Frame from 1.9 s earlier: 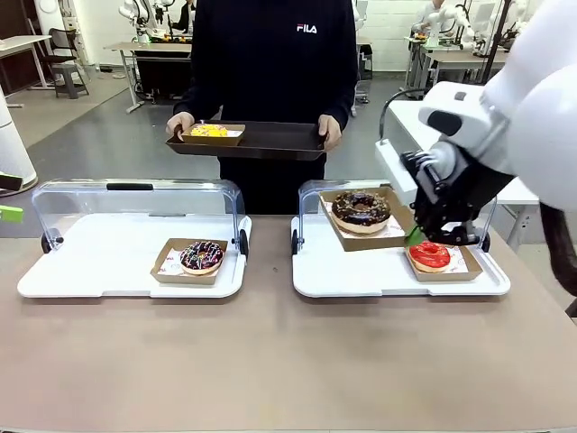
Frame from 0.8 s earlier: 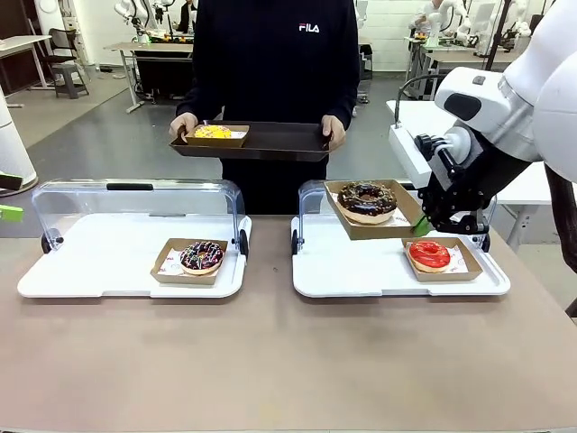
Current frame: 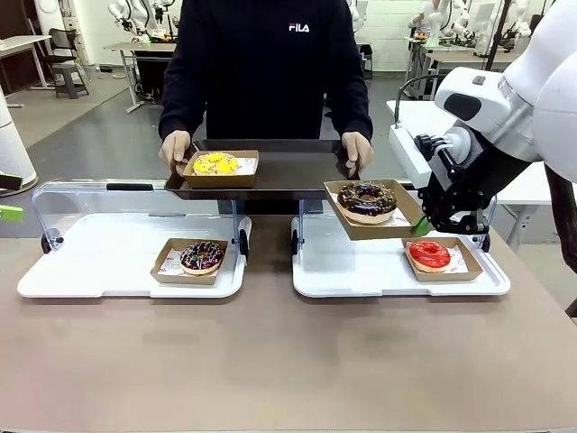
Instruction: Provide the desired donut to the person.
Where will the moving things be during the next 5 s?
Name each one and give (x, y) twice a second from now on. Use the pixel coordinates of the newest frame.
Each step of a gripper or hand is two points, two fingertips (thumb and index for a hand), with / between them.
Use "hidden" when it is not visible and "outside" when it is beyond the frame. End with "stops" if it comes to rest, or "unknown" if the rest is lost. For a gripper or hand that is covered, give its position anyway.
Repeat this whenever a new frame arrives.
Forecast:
boxed chocolate donut with crumb topping: (375, 208) (375, 208) (375, 208) (343, 169) (312, 129) (311, 144) (310, 157) (307, 161) (306, 163) (305, 160) (303, 150)
boxed yellow donut: (220, 168) (220, 169) (220, 170) (220, 170) (220, 170) (220, 170) (220, 170) (220, 170) (220, 170) (220, 165) (222, 154)
dark brown serving tray: (263, 170) (263, 170) (263, 171) (263, 171) (263, 171) (263, 171) (263, 171) (263, 171) (263, 171) (263, 168) (261, 157)
hand on the left: (178, 160)/(170, 167) (178, 161)/(170, 168) (178, 162)/(170, 170) (178, 162)/(170, 170) (178, 162)/(170, 170) (178, 162)/(170, 170) (178, 162)/(170, 170) (178, 162)/(170, 170) (178, 162)/(170, 170) (178, 158)/(170, 165) (181, 147)/(173, 155)
hand on the right: (352, 161)/(356, 172) (353, 162)/(357, 174) (353, 163)/(358, 174) (353, 163)/(358, 174) (353, 163)/(358, 174) (354, 163)/(358, 174) (354, 163)/(359, 174) (354, 163)/(359, 174) (354, 163)/(359, 174) (353, 160)/(358, 172) (346, 150)/(351, 162)
robot's right gripper: (417, 232)/(418, 233) (417, 232)/(418, 233) (417, 232)/(418, 233) (405, 201)/(406, 202) (340, 144)/(340, 145) (331, 159)/(331, 160) (336, 169)/(336, 170) (329, 160)/(332, 173) (330, 155)/(335, 174) (329, 149)/(337, 177) (327, 151)/(336, 179)

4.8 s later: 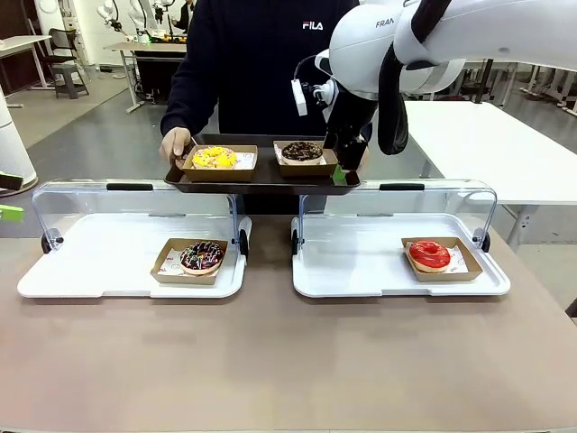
boxed chocolate donut with crumb topping: (305, 158) (299, 138) hidden hidden hidden (432, 106) hidden hidden (465, 148) stops
boxed yellow donut: (220, 162) (224, 141) (274, 134) (336, 131) (397, 127) (461, 125) (494, 148) (499, 165) stops
dark brown serving tray: (262, 165) (259, 146) (295, 135) (339, 128) (384, 120) (448, 121) (476, 144) (481, 159) stops
hand on the left: (178, 154)/(170, 162) (185, 136)/(178, 144) (239, 133)/(232, 141) (304, 133)/(297, 142) (370, 133)/(362, 143) (467, 137)/(458, 147) (505, 155)/(497, 164) (508, 168)/(500, 177) (493, 170)/(486, 178) (429, 193)/(421, 201) outside
hand on the right: (352, 157)/(358, 170) (335, 139)/(340, 152) outside outside outside (429, 96)/(436, 95) outside outside (436, 126)/(447, 123) outside outside
robot's right gripper: (328, 150)/(336, 178) (327, 151)/(336, 179) (327, 151)/(336, 179) (327, 151)/(336, 179) (363, 129)/(365, 161) (462, 138)/(463, 175) (473, 155)/(478, 186) (479, 160)/(482, 189) (477, 156)/(478, 184) stops

